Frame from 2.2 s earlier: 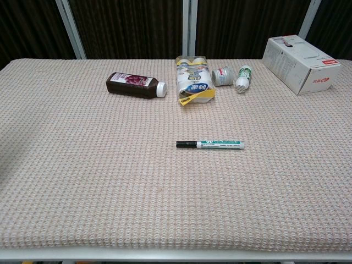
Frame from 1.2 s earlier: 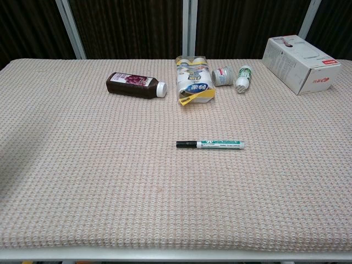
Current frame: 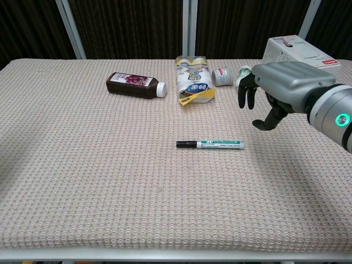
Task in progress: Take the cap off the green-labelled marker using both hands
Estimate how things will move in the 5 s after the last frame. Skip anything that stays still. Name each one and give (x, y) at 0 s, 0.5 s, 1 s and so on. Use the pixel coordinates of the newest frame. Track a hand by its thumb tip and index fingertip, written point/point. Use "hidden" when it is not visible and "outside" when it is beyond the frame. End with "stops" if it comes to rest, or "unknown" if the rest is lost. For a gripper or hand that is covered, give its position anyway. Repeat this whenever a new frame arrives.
green-labelled white marker: (218, 145) (218, 145) (218, 145) (218, 145) (218, 145) (219, 143) (222, 139) (239, 97) (230, 73) (207, 60) (189, 63)
black marker cap: (186, 145) (186, 145) (186, 145) (186, 145) (187, 145) (188, 145) (190, 140) (206, 97) (197, 74) (175, 60) (156, 63)
left robot hand: outside outside outside outside outside outside outside (2, 129)/(15, 81) (58, 86)/(62, 46) (83, 70)/(84, 42) (101, 72)/(100, 50)
right robot hand: (254, 123)/(241, 107) (239, 139)/(229, 125) (231, 146)/(222, 132) (227, 150)/(218, 137) (227, 151)/(219, 140) (228, 148)/(221, 138) (230, 144)/(224, 134) (247, 103)/(241, 93) (240, 79)/(234, 68) (216, 67)/(212, 56) (198, 70)/(192, 59)

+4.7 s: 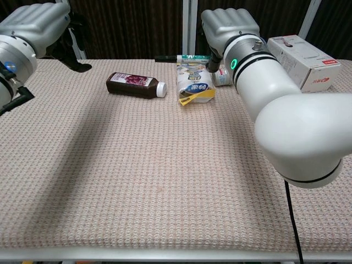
green-labelled white marker: (199, 59) (182, 66) (178, 74) (177, 79) (174, 81) (173, 82) (175, 83) (188, 88) (208, 105) (214, 125) (214, 134)
black marker cap: (166, 59) (150, 65) (145, 74) (145, 78) (142, 80) (141, 81) (138, 82) (127, 84) (119, 106) (123, 114) (125, 113)
left robot hand: (91, 67)/(91, 44) (107, 75)/(107, 54) (121, 80)/(120, 61) (128, 83)/(125, 68) (136, 86)/(133, 73) (140, 87)/(137, 77) (138, 88)/(134, 78) (128, 90)/(124, 80) (120, 112)/(116, 102) (105, 118)/(100, 106) (62, 117)/(58, 97)
right robot hand: (207, 65)/(202, 54) (191, 73)/(186, 62) (187, 81)/(181, 70) (186, 85)/(181, 74) (183, 88)/(178, 77) (182, 88)/(177, 77) (186, 90)/(180, 78) (200, 95)/(195, 84) (222, 112)/(216, 101) (236, 118)/(229, 101) (287, 117)/(280, 91)

